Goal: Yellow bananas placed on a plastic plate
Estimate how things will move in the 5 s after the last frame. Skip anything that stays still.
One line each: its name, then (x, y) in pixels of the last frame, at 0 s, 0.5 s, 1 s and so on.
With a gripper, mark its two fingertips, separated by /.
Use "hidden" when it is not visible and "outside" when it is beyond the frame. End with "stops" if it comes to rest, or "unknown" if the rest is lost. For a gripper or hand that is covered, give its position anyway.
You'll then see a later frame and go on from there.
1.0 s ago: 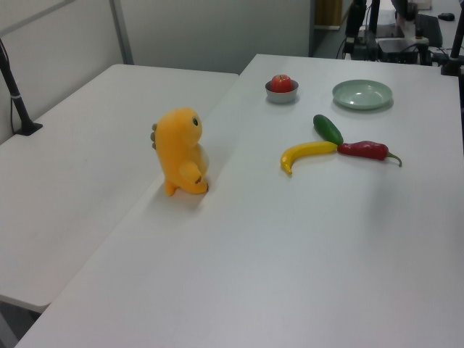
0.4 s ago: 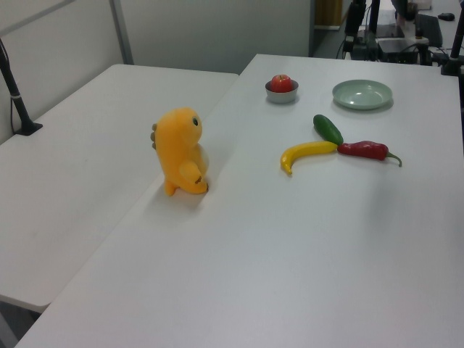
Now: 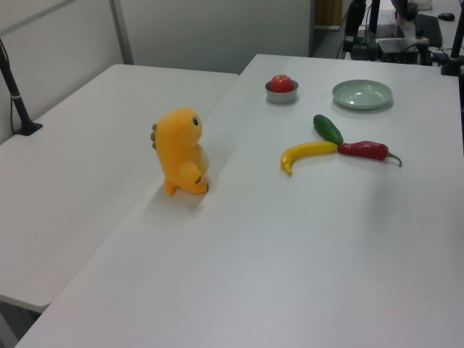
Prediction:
yellow banana: (305, 152) (305, 152) (305, 152) (305, 152) (305, 152) (305, 152) (305, 152) (305, 153) (304, 145) (315, 102) (335, 72)
gripper: (352, 42)/(348, 51) (351, 44)/(347, 54) (335, 65)/(335, 79) (319, 80)/(327, 94) (306, 110)/(314, 125) (304, 128)/(312, 143) (303, 139)/(312, 154) (307, 151)/(310, 156) (306, 145)/(308, 149) (316, 103)/(318, 107) (335, 72)/(337, 76)

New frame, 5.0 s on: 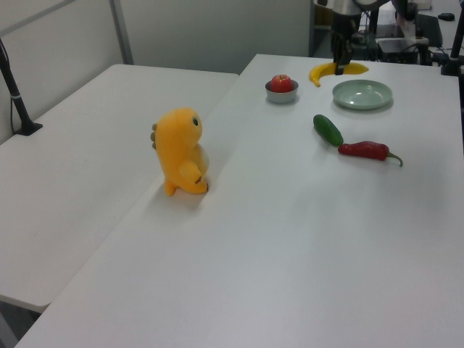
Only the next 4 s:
yellow banana: (336, 70) (348, 68) (355, 75) (361, 84) (361, 88) stops
gripper: (336, 71)/(339, 75) (356, 60)/(359, 64) (355, 77)/(358, 82) (362, 83)/(364, 87) (360, 82)/(365, 91) (358, 68)/(365, 85) (359, 37)/(356, 54) (385, 10)/(376, 20) (376, 22)/(364, 31)

